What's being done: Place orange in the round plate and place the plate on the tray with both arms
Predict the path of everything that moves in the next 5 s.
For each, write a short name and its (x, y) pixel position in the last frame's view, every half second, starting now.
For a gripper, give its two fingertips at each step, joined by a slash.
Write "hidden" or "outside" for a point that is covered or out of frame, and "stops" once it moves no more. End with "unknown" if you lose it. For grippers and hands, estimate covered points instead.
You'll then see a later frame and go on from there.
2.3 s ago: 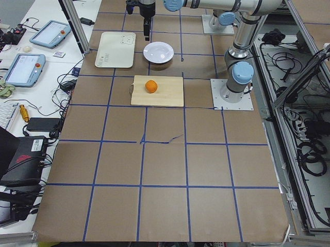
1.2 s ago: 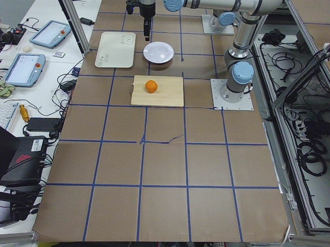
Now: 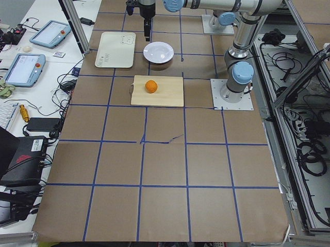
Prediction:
orange: (151, 86) (151, 86) (151, 86) (151, 86) (151, 86) (151, 86) (151, 86) (151, 86) (152, 86) (151, 84) (147, 78)
robot's left gripper: (148, 42)/(149, 31) (149, 44)/(150, 34) (151, 54)/(151, 43) (153, 70)/(152, 60) (154, 81)/(152, 71) (154, 90)/(151, 79) (153, 92)/(150, 82) (152, 91)/(149, 81) (153, 90)/(150, 80) (156, 92)/(153, 82) (156, 92)/(153, 83)

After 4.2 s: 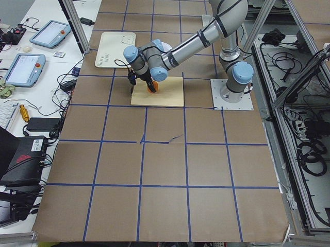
orange: (152, 86) (149, 81) (146, 75) (143, 69) (148, 54) (153, 49) (157, 50) (162, 51) stops
robot's left gripper: (155, 91)/(152, 81) (157, 92)/(153, 82) (155, 91)/(152, 83) (147, 73)/(143, 66) (153, 56)/(148, 49) (159, 50)/(155, 44) (155, 49)/(150, 41) (139, 57)/(136, 47) (137, 61)/(133, 50) (140, 60)/(136, 49) (143, 57)/(140, 47)
robot's right gripper: outside outside outside outside outside outside outside (151, 1)/outside (153, 23)/(155, 19) (157, 38)/(159, 35) (158, 44)/(160, 41)

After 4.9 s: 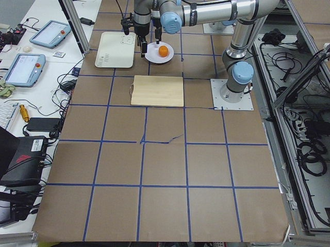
orange: (163, 51) (163, 52) (163, 52) (163, 52) (157, 49) (149, 45) (133, 42) (121, 41) (121, 44) (121, 47) (121, 47)
white round plate: (158, 52) (158, 53) (158, 53) (158, 54) (153, 49) (147, 44) (130, 40) (119, 39) (118, 42) (118, 46) (118, 46)
robot's left gripper: (143, 57)/(140, 47) (145, 57)/(143, 46) (147, 57)/(145, 47) (147, 57)/(145, 47) (148, 57)/(146, 47) (149, 53)/(148, 43) stops
robot's right gripper: (158, 44)/(160, 41) (159, 47)/(161, 44) (160, 49)/(161, 47) (160, 50)/(161, 49) (159, 49)/(159, 48) (151, 41)/(151, 41) (135, 34)/(135, 34) (122, 35)/(122, 35) (124, 39)/(125, 39) (122, 37)/(125, 37) (121, 22)/(125, 18)

